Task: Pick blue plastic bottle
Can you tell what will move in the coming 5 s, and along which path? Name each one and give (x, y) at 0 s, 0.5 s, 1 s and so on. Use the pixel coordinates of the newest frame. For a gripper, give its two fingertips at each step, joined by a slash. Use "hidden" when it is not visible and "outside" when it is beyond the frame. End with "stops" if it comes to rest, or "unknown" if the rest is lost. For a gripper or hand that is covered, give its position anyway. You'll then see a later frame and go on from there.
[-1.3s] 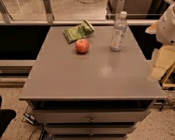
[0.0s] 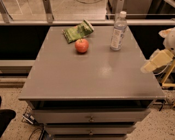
clear blue plastic bottle: (119, 33) (119, 33) (119, 33) (119, 33) (119, 33) (119, 33) (118, 33) (117, 33) (117, 32) (117, 30) (121, 22)
robot gripper: (142, 71)/(146, 62) (134, 56)/(137, 49) (125, 41)/(129, 36) (118, 32)/(122, 28) (115, 34)/(119, 30) (113, 36)/(117, 31) (112, 35)/(116, 30) (111, 34)/(115, 30) (110, 33)/(114, 29) (110, 32)/(114, 27) (112, 25)/(117, 20)

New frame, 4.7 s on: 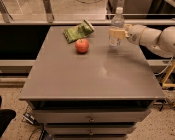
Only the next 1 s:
clear blue plastic bottle: (116, 29) (122, 17) (128, 4)
robot gripper: (110, 32)/(114, 27) (114, 20)/(118, 15) (119, 5)/(123, 0)

